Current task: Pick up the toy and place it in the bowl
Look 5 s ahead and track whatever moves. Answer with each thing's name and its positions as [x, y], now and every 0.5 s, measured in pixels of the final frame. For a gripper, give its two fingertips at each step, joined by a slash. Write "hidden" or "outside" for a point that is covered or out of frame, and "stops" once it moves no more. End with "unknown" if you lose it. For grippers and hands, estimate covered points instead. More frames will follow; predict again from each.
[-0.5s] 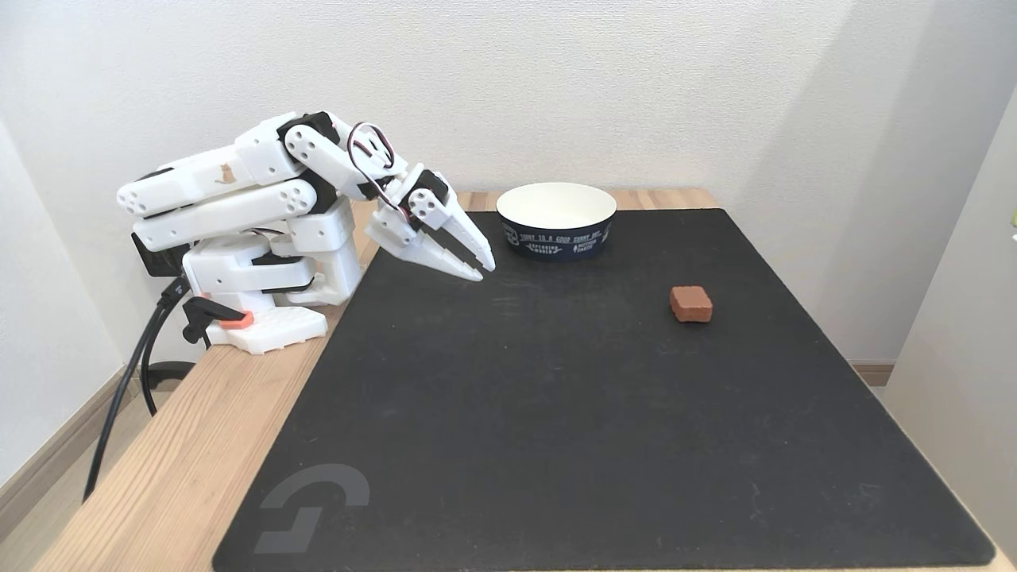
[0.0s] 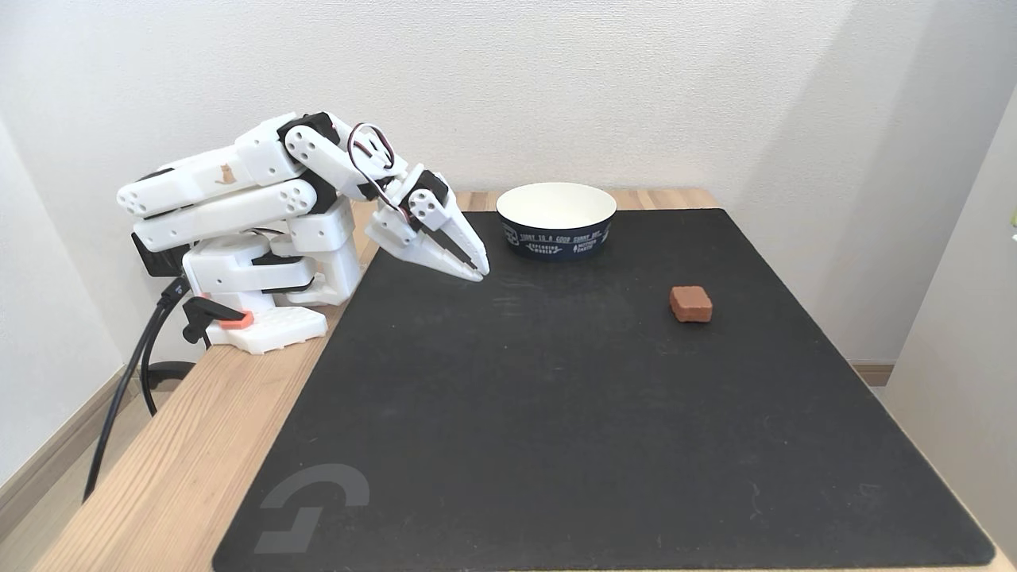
white robot gripper: [481, 280]/[488, 273] [482, 279]/[498, 265] [483, 278]/[508, 257] [506, 257]/[549, 230] [528, 236]/[589, 203] [592, 242]/[661, 210] [665, 272]/[735, 244] [664, 312]/[732, 290] [671, 322]/[737, 297] [675, 316]/[736, 291] [661, 309]/[703, 297]

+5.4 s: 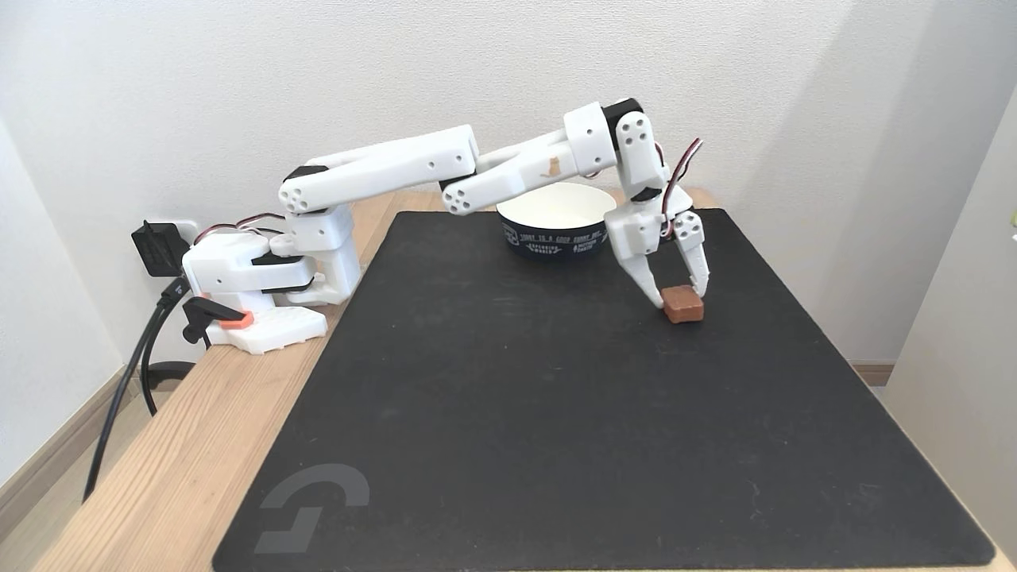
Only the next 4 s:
brown toy block: [682, 304] [666, 216] [577, 143] [575, 177] [573, 212] [572, 226] stops
white robot gripper: [661, 307]/[701, 296] [644, 221]/[688, 205] [563, 154]/[590, 132] [561, 145]/[591, 111] [559, 136]/[592, 91] [525, 194]/[547, 165] [496, 261]/[504, 253] stops

